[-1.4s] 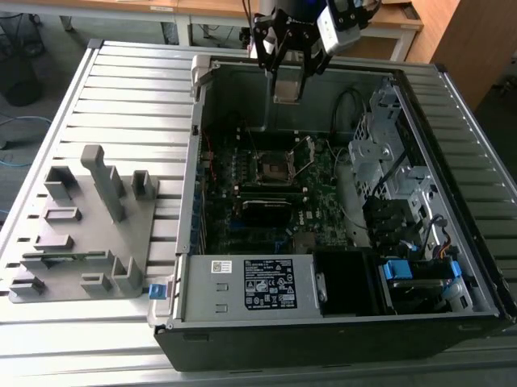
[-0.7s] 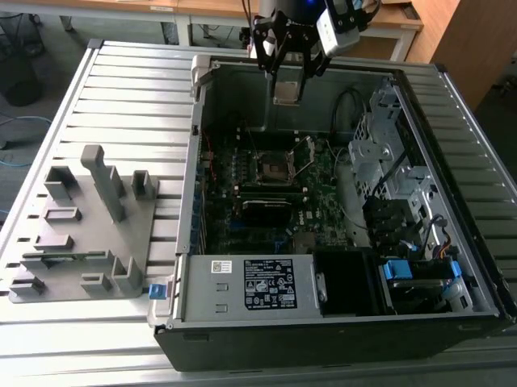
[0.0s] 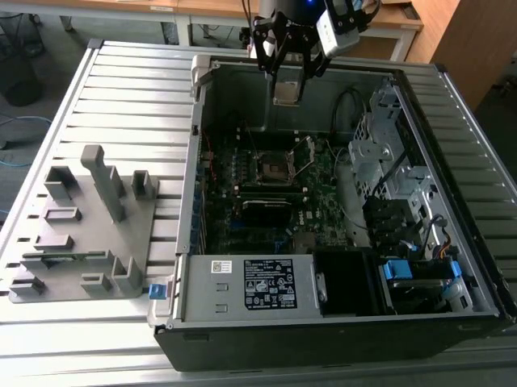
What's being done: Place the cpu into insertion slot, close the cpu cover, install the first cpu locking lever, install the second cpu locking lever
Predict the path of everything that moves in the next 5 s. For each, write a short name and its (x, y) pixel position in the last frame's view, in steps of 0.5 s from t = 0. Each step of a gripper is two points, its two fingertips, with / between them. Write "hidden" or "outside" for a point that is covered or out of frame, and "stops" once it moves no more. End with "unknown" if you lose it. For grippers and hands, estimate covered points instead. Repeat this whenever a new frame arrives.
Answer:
square silver CPU: (286, 94) (286, 96) (286, 97) (285, 98) (285, 99) (285, 101) (284, 102) stops
black robot gripper: (271, 95)/(301, 98) (271, 97)/(300, 99) (271, 98)/(300, 100) (271, 99)/(300, 101) (271, 100)/(299, 102) (271, 101)/(299, 104) (271, 103)/(299, 105) stops

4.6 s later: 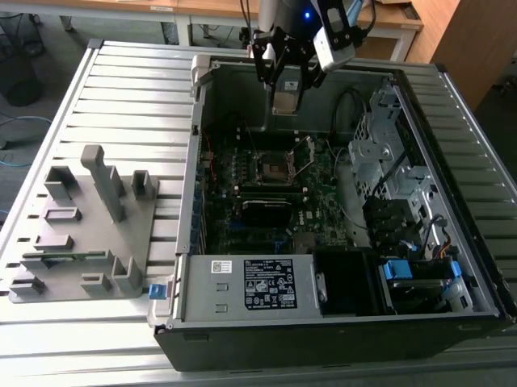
square silver CPU: (284, 103) (284, 106) (284, 109) (283, 113) (283, 116) (283, 117) (283, 118) stops
black robot gripper: (271, 104)/(299, 106) (270, 107)/(298, 109) (270, 110)/(298, 112) (270, 113)/(297, 115) (270, 116)/(296, 118) (270, 117)/(296, 118) (269, 118)/(296, 120) stops

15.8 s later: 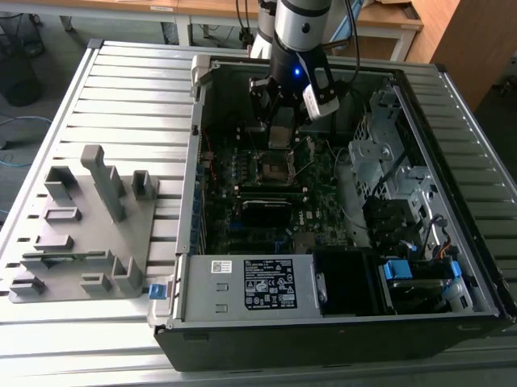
black robot gripper: (267, 138)/(292, 139) (267, 139)/(292, 141) (267, 141)/(292, 142) (267, 142)/(292, 143) (267, 144)/(291, 146) (267, 145)/(291, 147) stops

